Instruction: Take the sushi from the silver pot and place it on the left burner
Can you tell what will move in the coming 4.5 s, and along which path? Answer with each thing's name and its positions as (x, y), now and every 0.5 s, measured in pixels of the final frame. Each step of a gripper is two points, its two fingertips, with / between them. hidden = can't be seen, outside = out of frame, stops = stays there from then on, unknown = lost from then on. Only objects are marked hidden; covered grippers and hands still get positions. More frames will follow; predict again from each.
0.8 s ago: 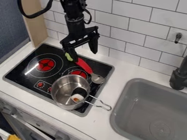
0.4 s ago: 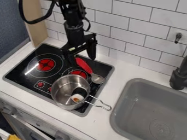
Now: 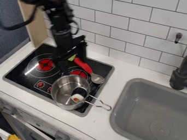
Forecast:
toy sushi roll: (79, 95) (79, 95) (79, 95) (78, 95) (79, 95) (71, 81) (59, 64) (50, 51) stops
black robot gripper: (65, 73)/(84, 63) (67, 84)/(85, 73) (70, 95)/(87, 84) (71, 102)/(86, 91) (74, 102)/(84, 92) (66, 88)/(75, 78) (54, 71)/(63, 60) (45, 57)/(54, 49) stops

